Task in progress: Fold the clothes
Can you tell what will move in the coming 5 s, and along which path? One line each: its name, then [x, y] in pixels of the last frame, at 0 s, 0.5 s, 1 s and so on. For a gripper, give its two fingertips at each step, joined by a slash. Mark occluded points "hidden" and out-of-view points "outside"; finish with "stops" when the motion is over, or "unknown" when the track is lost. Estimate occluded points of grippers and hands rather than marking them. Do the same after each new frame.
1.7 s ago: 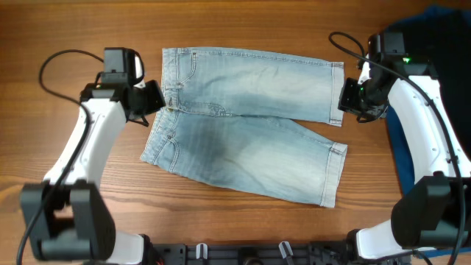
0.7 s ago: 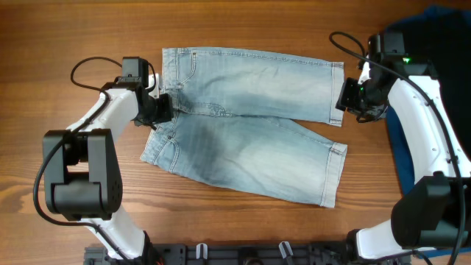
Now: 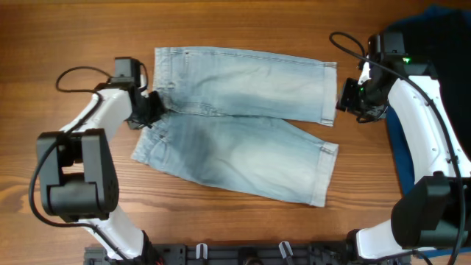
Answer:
light blue denim shorts: [238, 123] [230, 121] [222, 120] stops
robot's left gripper: [158, 117]/[158, 117] [136, 121]/[149, 107] [133, 114]/[148, 100] [140, 104]/[140, 104] [140, 108]/[140, 108] [139, 89]/[139, 89] [149, 105]/[149, 105] [147, 106]/[147, 106] [131, 96]/[147, 86] [129, 103]/[148, 92] [129, 105]/[148, 94]
robot's right gripper: [338, 107]/[355, 112] [334, 111]/[351, 116] [325, 104]/[328, 104] [317, 112]/[317, 112] [325, 120]/[325, 120] [321, 102]/[321, 102] [317, 105]/[317, 105] [324, 107]/[325, 107] [324, 122]/[336, 126] [314, 139]/[323, 142] [319, 140]/[319, 140]

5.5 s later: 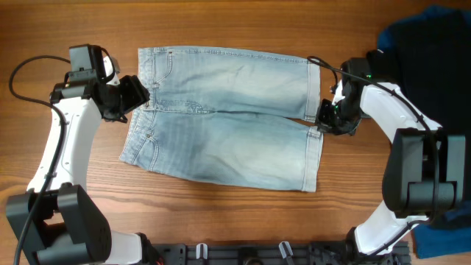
light blue denim shorts: [223, 118] [223, 115] [223, 115] [227, 115] [229, 115] [229, 115] [231, 113] stops
robot's left gripper: [129, 105]/[148, 94] [127, 103]/[146, 91] [123, 104]/[142, 91] [125, 110]/[144, 98] [121, 115]/[142, 101] [121, 117]/[142, 102] [121, 116]/[142, 102] [114, 137]/[138, 119] [123, 147]/[147, 130] [124, 152]/[150, 134] [124, 153]/[149, 135]
robot's right gripper: [320, 128]/[320, 129] [314, 99]/[326, 103] [306, 95]/[306, 95] [315, 94]/[316, 94] [318, 108]/[327, 109] [314, 137]/[314, 137] [316, 129]/[316, 129] [322, 130]/[335, 134] [318, 172]/[333, 180] [311, 171]/[326, 182] [313, 178]/[321, 184]

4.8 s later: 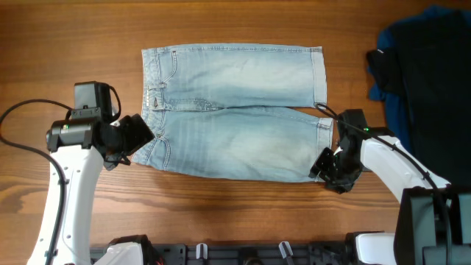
light blue denim shorts: [233, 112] [233, 113] [233, 112] [233, 112] [232, 113] [228, 115] [224, 108] [223, 97] [222, 89] [220, 87] [218, 85]
robot's left gripper: [124, 153]/[149, 134] [126, 156]/[148, 139] [137, 171]/[153, 152] [145, 169]/[155, 157] [150, 167]/[150, 167] [146, 171]/[146, 171] [141, 173]/[142, 172] [128, 115]/[128, 115] [131, 80]/[132, 80] [138, 77]/[138, 77] [131, 76]/[134, 73]
robot's right gripper: [311, 176]/[325, 186] [316, 180]/[317, 181] [315, 178]/[316, 178] [315, 177]/[315, 177] [315, 177]/[315, 177] [321, 166]/[322, 166] [328, 134]/[328, 134] [329, 83]/[329, 84] [319, 70]/[319, 70] [306, 61]/[307, 62] [295, 51]/[299, 52]

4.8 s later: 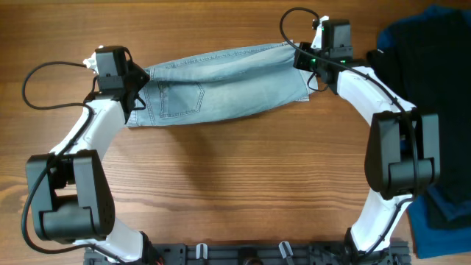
robot's left gripper: [132, 76]/[134, 74] [130, 76]/[135, 71] [119, 52]/[129, 45] [162, 65]/[162, 65] [164, 66]/[164, 66] [158, 60]/[158, 60] [149, 67]/[150, 67] [133, 79]/[133, 79] [135, 70]/[135, 70] [140, 82]/[140, 82] [138, 69]/[138, 69]
robot's right gripper: [297, 52]/[300, 53] [289, 44]/[300, 46] [280, 36]/[298, 36] [267, 58]/[267, 58] [266, 56]/[266, 56] [273, 42]/[273, 41] [284, 53]/[284, 53] [288, 89]/[288, 89] [290, 45]/[290, 45] [284, 47]/[284, 47] [285, 45]/[286, 45]

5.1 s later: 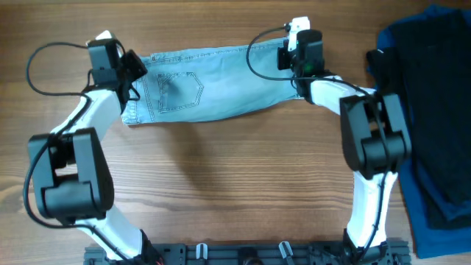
robot's left gripper: [134, 60]/[134, 60] [139, 62]/[139, 62] [139, 63]/[139, 63] [125, 60]/[125, 60] [140, 106]/[140, 106] [147, 89]/[147, 89] [151, 94]/[151, 94] [153, 106]/[153, 106] [154, 110]/[154, 110] stops
robot's right gripper: [285, 41]/[286, 41] [288, 31]/[288, 31] [293, 37]/[293, 37] [312, 46]/[313, 46] [299, 91]/[299, 91] [279, 64]/[279, 64] [226, 93]/[226, 93] [218, 115]/[219, 115] [208, 81]/[209, 81] [198, 110]/[198, 110] [197, 72]/[197, 72]

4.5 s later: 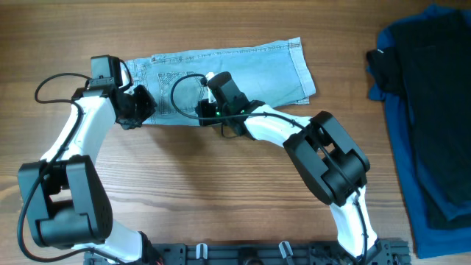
robot's right gripper: [198, 110]/[198, 110] [197, 72]/[197, 72] [207, 100]/[207, 100] [210, 73]/[210, 73] [222, 107]/[222, 107] [222, 114]/[222, 114] [214, 92]/[215, 92] [218, 104]/[219, 104] [209, 71]/[209, 71] [211, 85]/[211, 85] [216, 50]/[216, 50]

